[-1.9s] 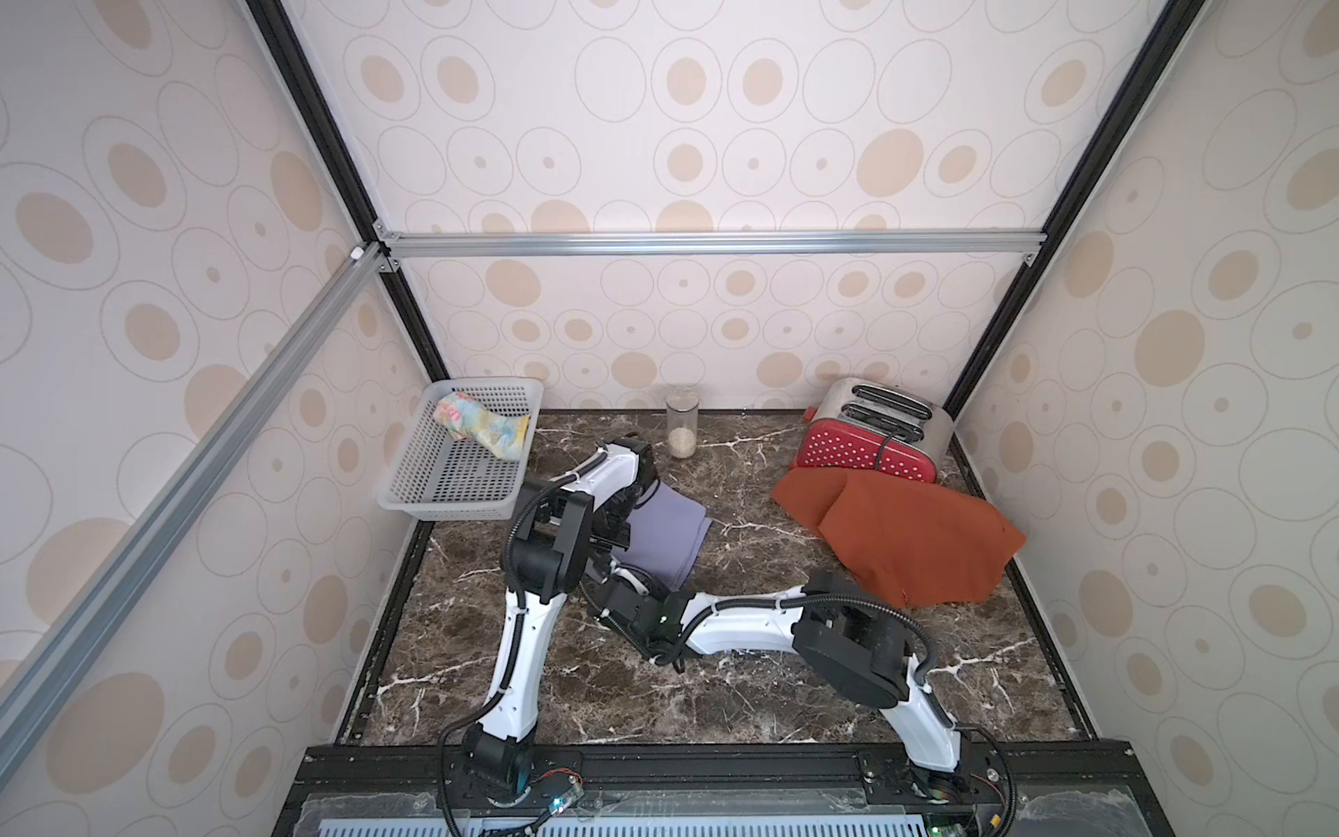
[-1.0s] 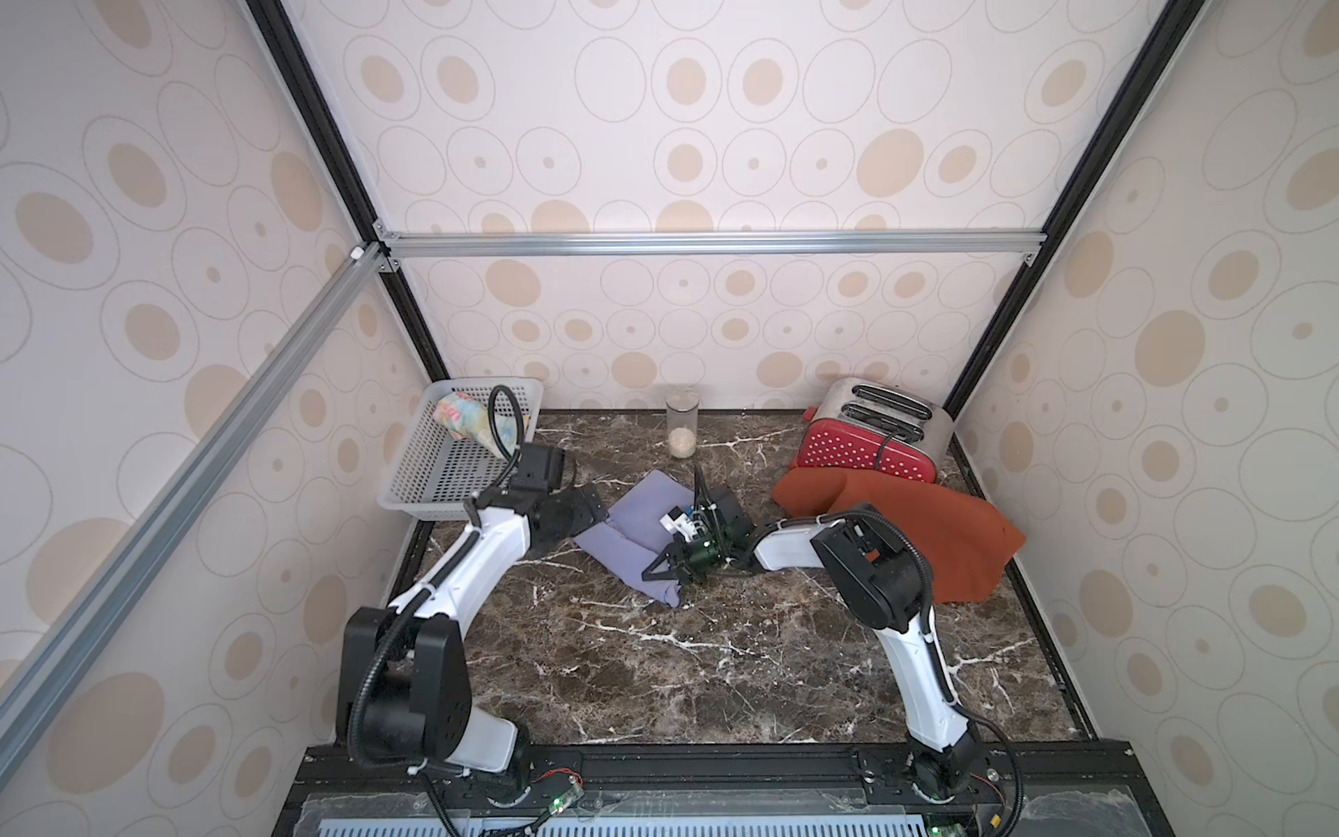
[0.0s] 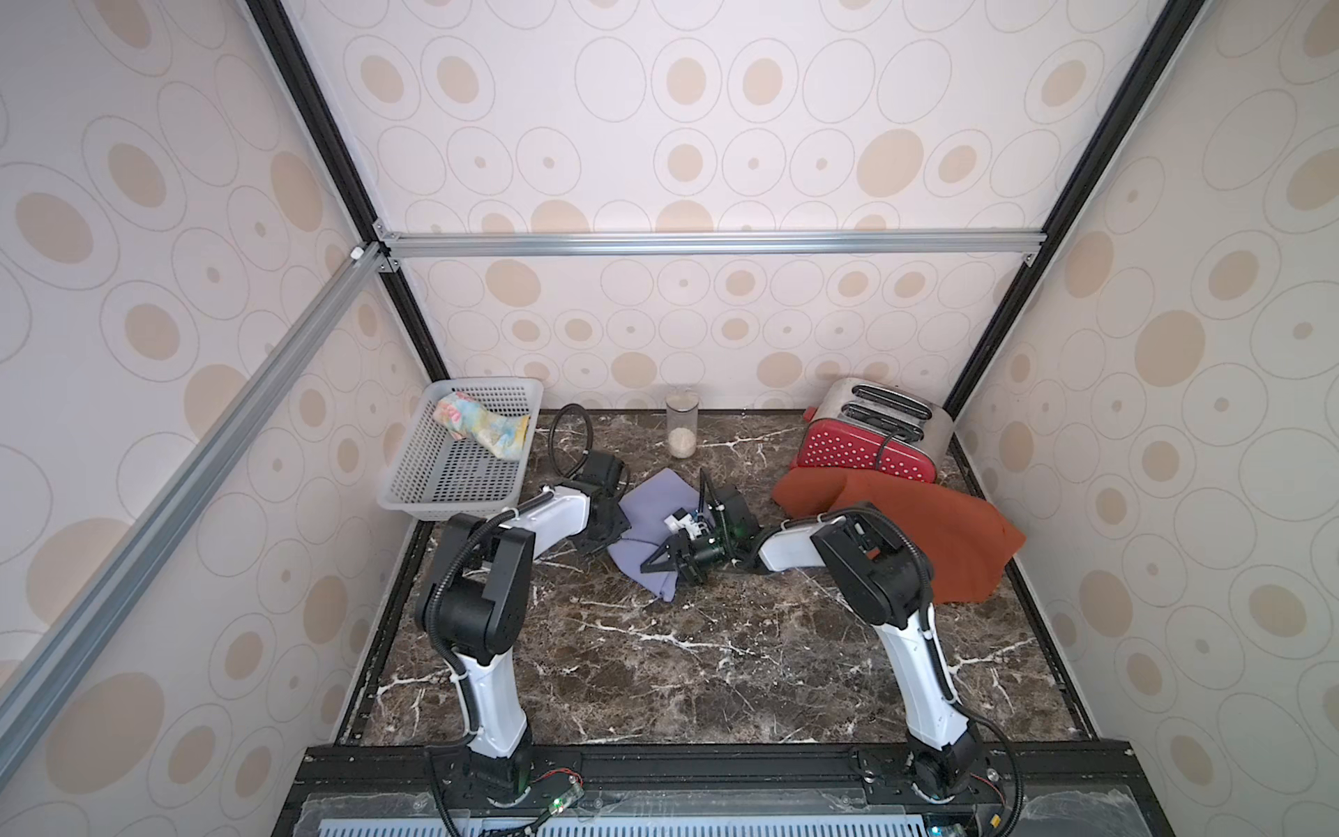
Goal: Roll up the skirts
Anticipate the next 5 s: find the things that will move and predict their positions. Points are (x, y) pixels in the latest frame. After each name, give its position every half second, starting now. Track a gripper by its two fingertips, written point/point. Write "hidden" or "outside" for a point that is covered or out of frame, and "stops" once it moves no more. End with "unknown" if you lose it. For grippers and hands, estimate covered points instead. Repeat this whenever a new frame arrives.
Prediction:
robot's left gripper: (603, 539)/(607, 536) (595, 538)/(600, 538) (593, 540)/(597, 541) (584, 527)/(619, 532) (577, 491)/(625, 473) (600, 544)/(637, 518) (624, 520)/(630, 517) (626, 515)/(631, 516) (627, 524)/(632, 526) (627, 528)/(635, 531) (619, 522)/(657, 533)
robot's right gripper: (641, 569)/(649, 579) (636, 594)/(663, 573) (609, 590)/(640, 565) (644, 580)/(647, 579) (648, 574)/(649, 575) (652, 573)/(653, 575) (651, 567)/(652, 570) (659, 573)/(679, 580) (654, 590)/(695, 582) (626, 572)/(665, 569) (655, 579)/(656, 579)

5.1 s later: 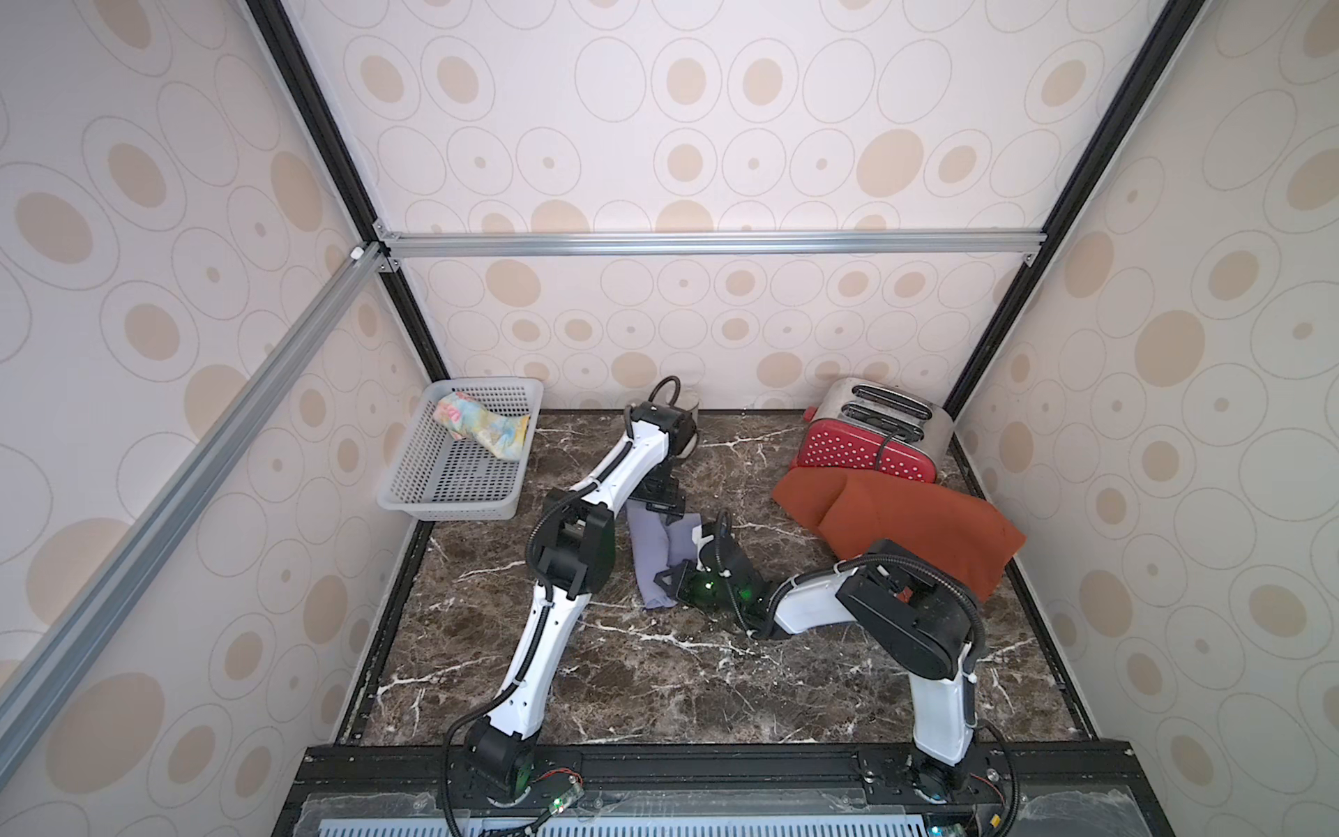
robot's left gripper: (618, 514)/(664, 522) (620, 505)/(666, 495) (612, 543)/(649, 520) (642, 523)/(651, 517) (644, 524)/(650, 523) (651, 528)/(659, 531) (655, 528)/(663, 531) (656, 530)/(664, 534) (655, 524)/(678, 533) (637, 477)/(687, 475) (637, 574)/(680, 559)
robot's right gripper: (658, 578)/(659, 578) (666, 576)/(666, 576) (670, 575)/(670, 576) (670, 574)/(670, 574) (676, 573)/(686, 586) (688, 585)/(709, 592) (674, 595)/(701, 600) (654, 584)/(686, 586) (679, 594)/(681, 595) stops

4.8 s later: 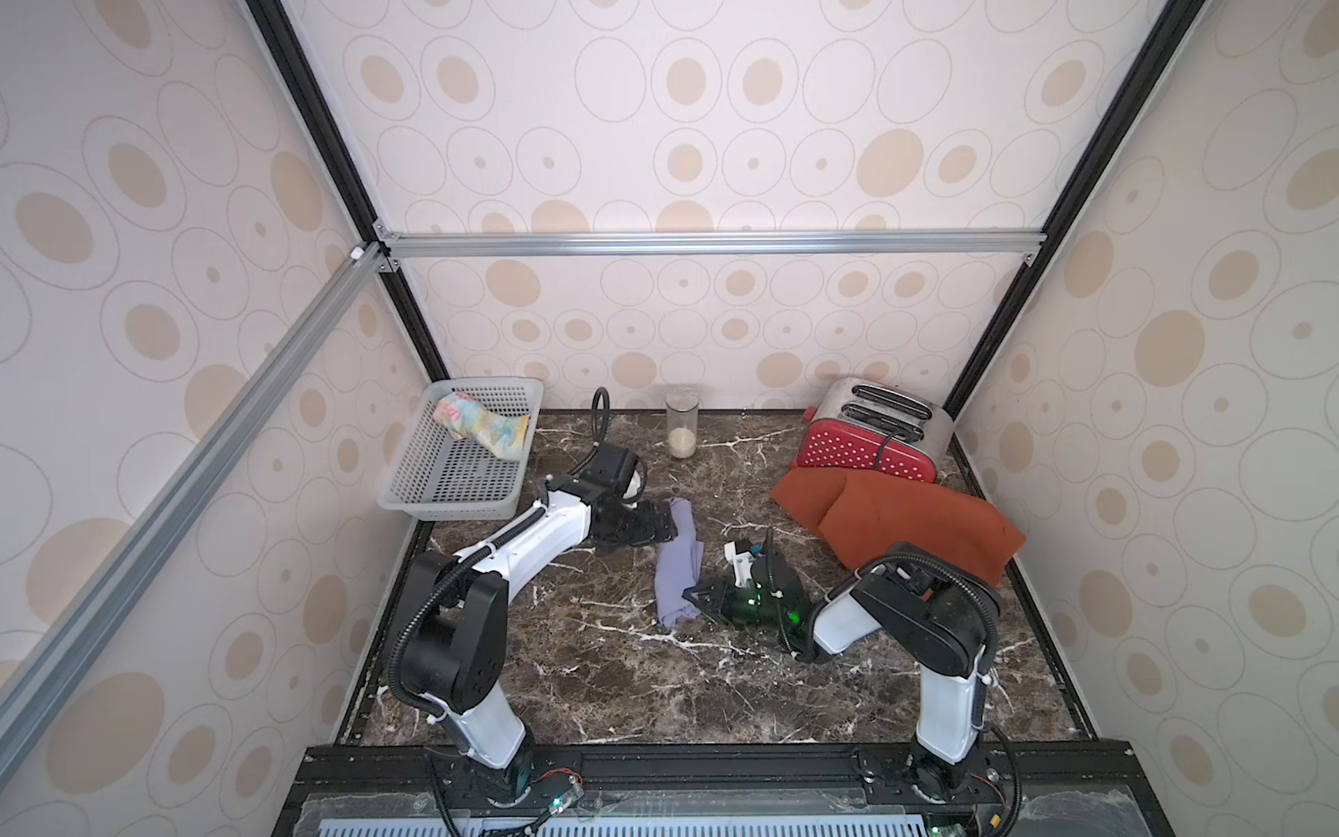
lavender skirt: (678, 561) (680, 561) (687, 559) (685, 542) (609, 467) (544, 427) (503, 435) (480, 439) stops
robot's left gripper: (630, 544)/(677, 533) (656, 572)/(691, 556) (686, 560)/(695, 556) (687, 545)/(692, 544) (635, 437)/(640, 434) (501, 411)/(503, 405) (480, 439)/(480, 433) (474, 436)/(475, 431) (478, 452)/(478, 446) (478, 448)/(479, 441) (468, 464)/(481, 424)
robot's right gripper: (687, 595)/(689, 597) (692, 597)/(693, 599) (694, 595)/(695, 596) (703, 593)/(714, 603) (718, 602)/(732, 613) (714, 601)/(730, 611) (703, 597)/(718, 606) (702, 597)/(716, 606) (702, 597)/(716, 606) (703, 599)/(717, 607) (714, 585)/(734, 592)

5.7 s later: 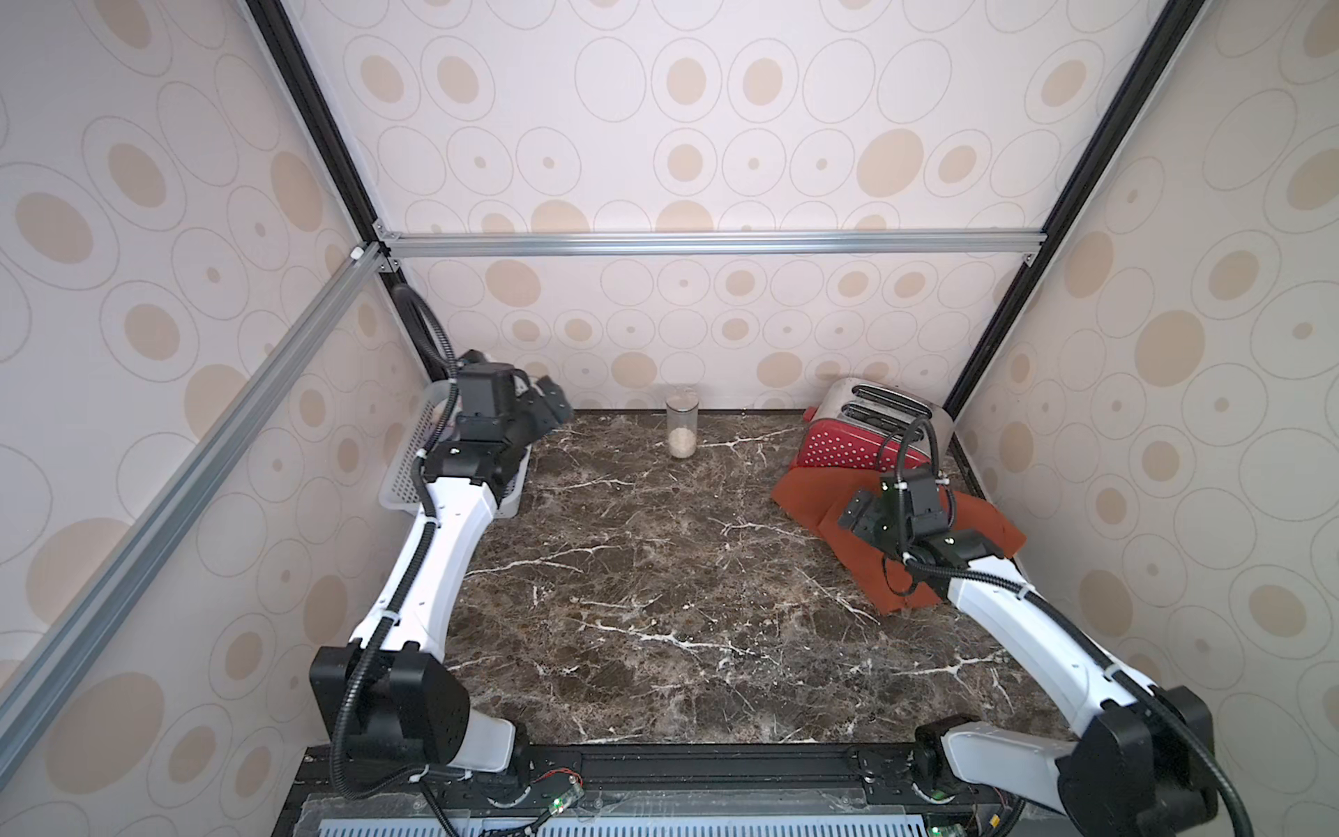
rust orange skirt: (902, 534) (895, 535) (824, 524) (714, 539) (697, 588) (698, 589) (704, 578) (709, 563) (702, 570) stops
robot's left gripper: (512, 422)/(557, 391) (586, 524)/(640, 525) (571, 510)/(627, 509) (556, 509)/(614, 506) (583, 551)/(637, 548) (606, 647)/(651, 640) (645, 570)/(645, 570) (630, 549)/(634, 549) (565, 640)/(613, 628) (595, 639)/(616, 633) (604, 624)/(606, 624)
robot's right gripper: (849, 503)/(894, 531) (838, 506)/(851, 512) (808, 479)/(808, 479) (755, 475)/(762, 476) (756, 531)/(790, 543) (666, 689)/(698, 678) (709, 626)/(709, 626) (676, 642)/(706, 641) (661, 663)/(678, 659) (686, 656)/(689, 655) (652, 651)/(679, 648)

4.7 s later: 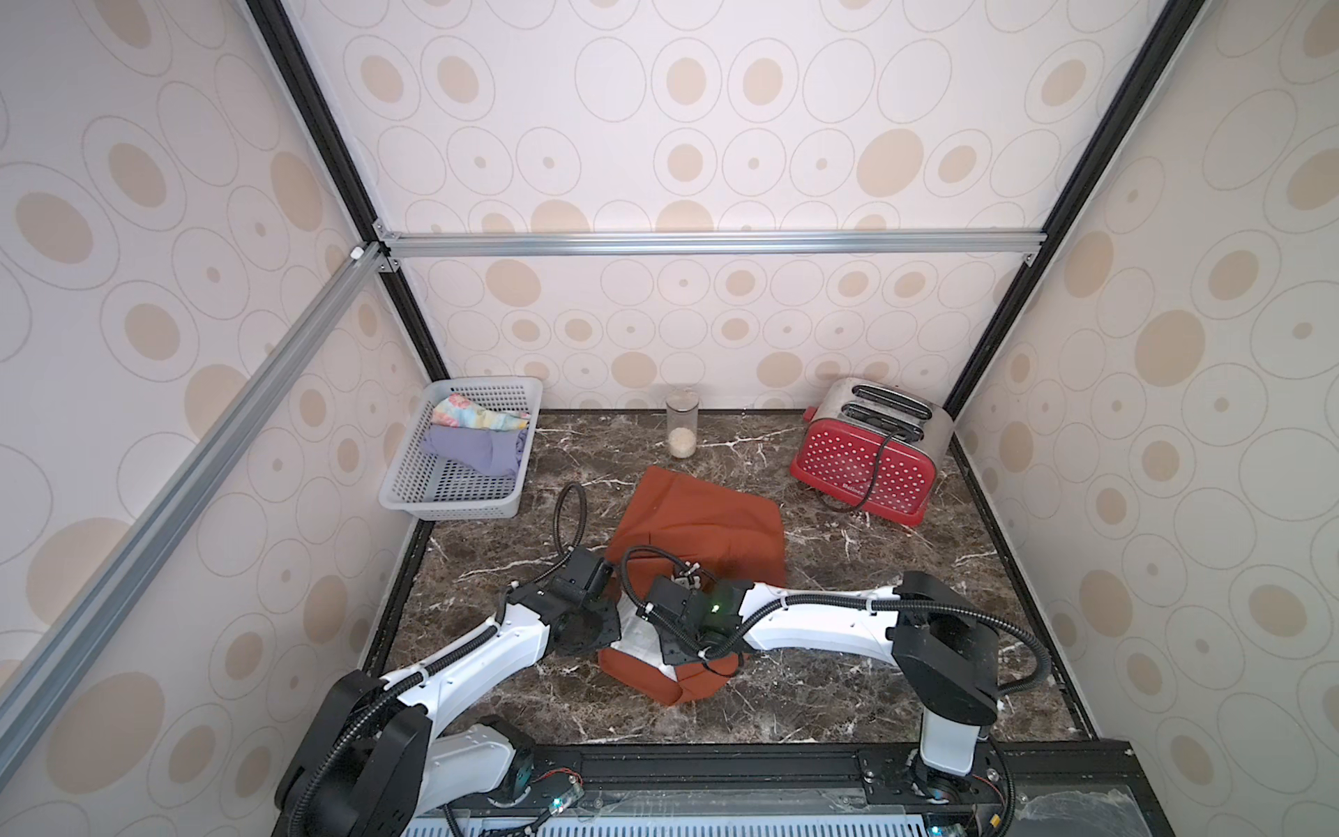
rust orange skirt: (693, 580) (692, 569) (691, 559) (688, 534) (683, 460) (693, 420) (688, 439) (669, 451) (682, 524) (688, 555) (688, 555)
robot's left gripper: (603, 632)/(608, 631) (602, 621)/(604, 621) (598, 615)/(599, 615) (603, 503)/(604, 503) (627, 369)/(628, 369) (607, 344)/(611, 344) (613, 346)/(614, 346) (537, 443)/(591, 433) (524, 596)/(576, 568) (575, 585)/(626, 582) (589, 582)/(613, 583)
robot's right gripper: (671, 643)/(686, 641) (661, 672)/(689, 666) (689, 677)/(689, 677) (740, 551)/(740, 551) (802, 405)/(802, 405) (793, 358)/(793, 358) (780, 357)/(780, 357) (744, 414)/(744, 414) (740, 621)/(766, 613) (758, 625)/(788, 630) (752, 618)/(782, 621)

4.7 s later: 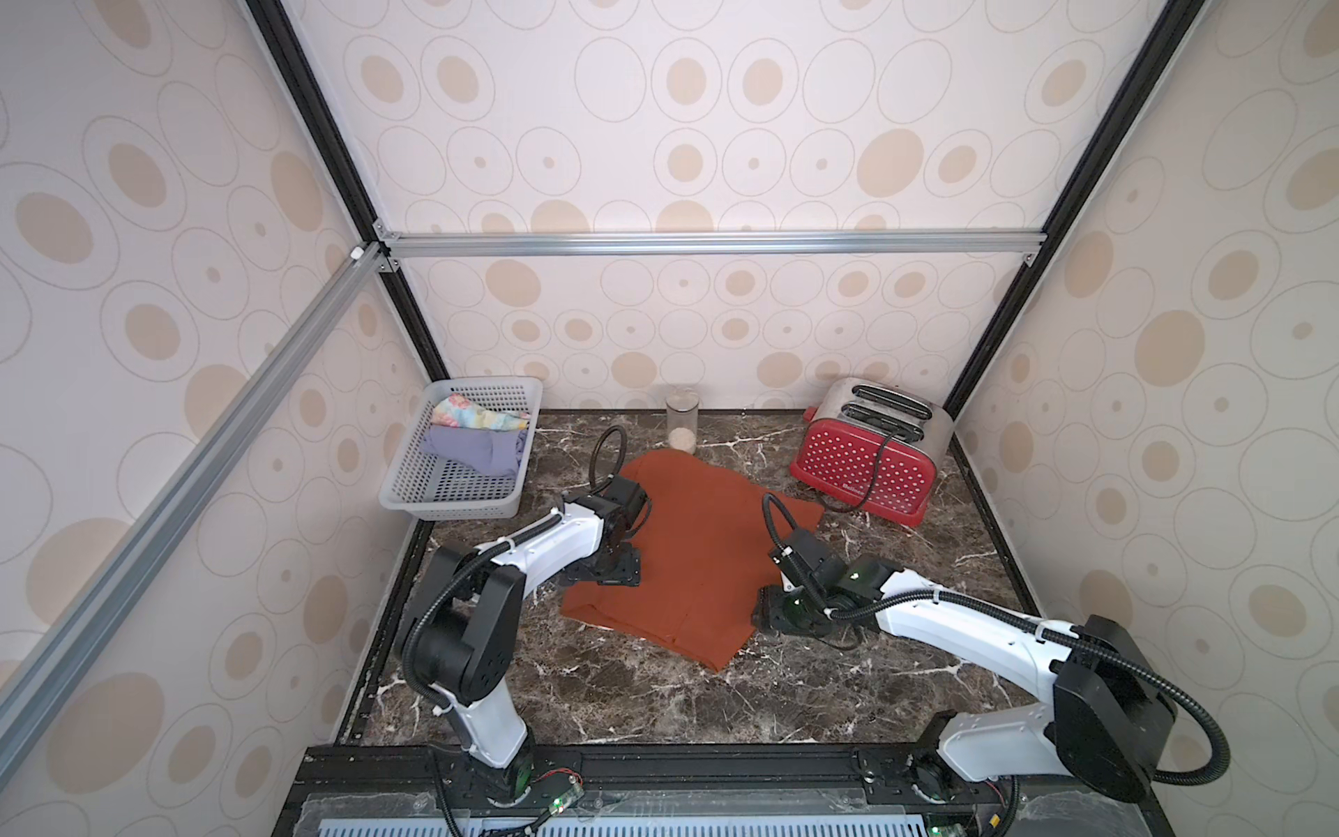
rust orange skirt: (688, 555) (688, 555) (701, 549) (628, 572) (609, 578) (662, 557) (730, 571) (730, 573) (730, 575) (730, 584) (721, 582)
robot's left gripper: (578, 579)/(625, 580) (598, 582)/(605, 583) (651, 532)/(652, 532) (505, 636)/(506, 635) (509, 628)/(509, 628) (570, 615)/(570, 615) (579, 586)/(621, 562) (612, 506)/(653, 496) (567, 513)/(607, 493) (591, 556)/(624, 529) (618, 526)/(619, 525)
robot's right gripper: (752, 616)/(782, 619) (754, 616)/(784, 619) (788, 583)/(819, 593) (726, 634)/(757, 637) (668, 643)/(686, 647) (741, 611)/(741, 611) (829, 622)/(841, 626) (681, 626)/(714, 621) (645, 650)/(654, 646) (686, 676)/(686, 676) (684, 672)/(684, 672)

